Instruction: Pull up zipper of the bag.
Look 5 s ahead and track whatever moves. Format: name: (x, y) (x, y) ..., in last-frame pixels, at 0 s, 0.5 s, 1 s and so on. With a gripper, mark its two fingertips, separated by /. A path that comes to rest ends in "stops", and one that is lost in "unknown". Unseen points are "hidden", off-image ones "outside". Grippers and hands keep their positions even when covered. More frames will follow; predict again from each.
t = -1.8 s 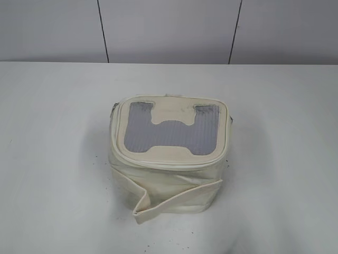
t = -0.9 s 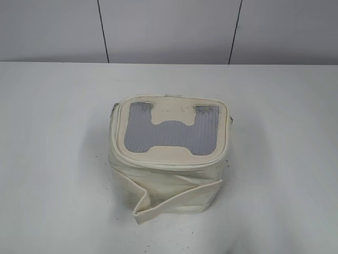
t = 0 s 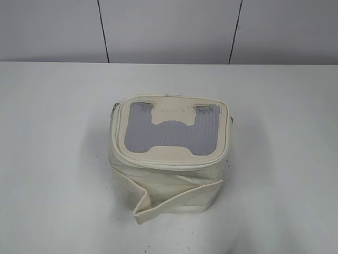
metal ring zipper pull: (114, 110) (114, 110) (114, 110) (114, 110) (111, 112) (109, 114) (107, 115) stops
robot's left gripper: outside outside outside/(6, 79) (53, 98)/(64, 97) (74, 105)/(84, 107) (79, 112)/(89, 114) (83, 111)/(94, 115) (94, 110)/(105, 120) (96, 104)/(101, 126) (98, 94)/(102, 119) (108, 107)/(110, 120)
robot's right gripper: outside outside (303, 77)/(331, 62) (208, 72)/(219, 61) (150, 78)/(161, 68) (143, 96)/(153, 86) (143, 108)/(148, 103) (144, 104)/(145, 104) stops

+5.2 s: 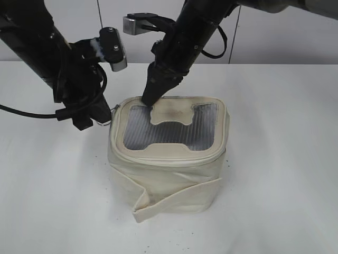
metal ring zipper pull: (106, 116) (100, 125) (101, 151) (131, 180) (162, 185) (169, 183) (172, 182) (172, 181) (172, 182) stops
robot's left gripper: (108, 116)/(108, 118) (100, 128)/(100, 128) (94, 154)/(94, 154) (147, 184)/(148, 184) (166, 186)/(166, 187) (130, 146)/(146, 166) (133, 76)/(150, 90) (178, 76)/(190, 89) (197, 101)/(209, 112) (202, 112)/(203, 113) (201, 113)/(203, 114)
robot's right gripper: (145, 105)/(145, 104) (146, 104)/(147, 104) (147, 104)/(148, 103) (148, 104)/(149, 103) (148, 104)/(149, 103) (172, 73)/(187, 65) (239, 76)/(256, 70) (275, 131)/(295, 124) (258, 144)/(277, 137) (241, 146)/(257, 139) (219, 146)/(231, 137)

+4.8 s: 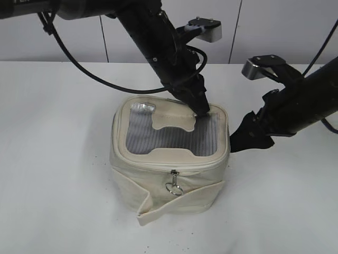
metal ring zipper pull: (174, 184) (174, 184) (174, 184) (174, 185) (173, 185) (170, 184) (158, 183) stops
metal ring zipper pull: hidden hidden (236, 137) (238, 148) (227, 172) (180, 185) hidden (168, 185) stops
robot's left gripper: (202, 112)/(203, 113) (201, 112)/(203, 114) (201, 113)/(203, 114) (202, 112)/(203, 113) (201, 112)/(203, 113) (200, 112)/(201, 113) (200, 111)/(201, 112) (167, 80)/(175, 87) (100, 13)/(113, 19) outside outside
robot's right gripper: (228, 147)/(243, 139) (216, 139)/(222, 135) (238, 143)/(238, 143) (244, 157)/(245, 157) (244, 204)/(244, 204) (156, 209)/(157, 208) (147, 213)/(162, 201) (220, 157)/(253, 143) (333, 133)/outside outside outside

